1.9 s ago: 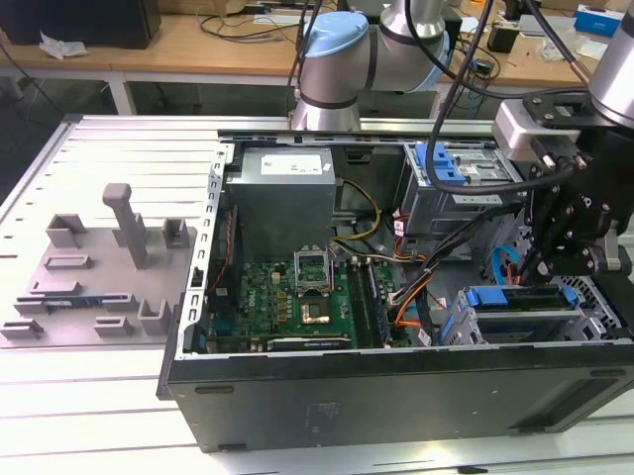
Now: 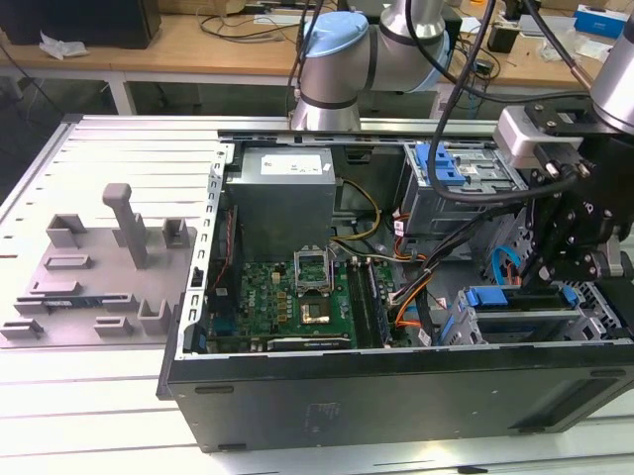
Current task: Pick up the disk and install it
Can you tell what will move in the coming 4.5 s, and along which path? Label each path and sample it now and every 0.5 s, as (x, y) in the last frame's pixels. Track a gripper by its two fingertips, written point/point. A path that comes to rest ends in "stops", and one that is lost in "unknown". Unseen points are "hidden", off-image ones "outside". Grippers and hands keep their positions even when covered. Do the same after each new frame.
gripper: (532, 278)/(535, 283) (532, 279)/(534, 284) (532, 280)/(534, 285) (531, 281)/(533, 286) (530, 282)/(532, 287) (528, 285)/(531, 290) (528, 276)/(536, 290) (536, 261)/(545, 278) (560, 241)/(560, 242) (560, 241)/(560, 242)

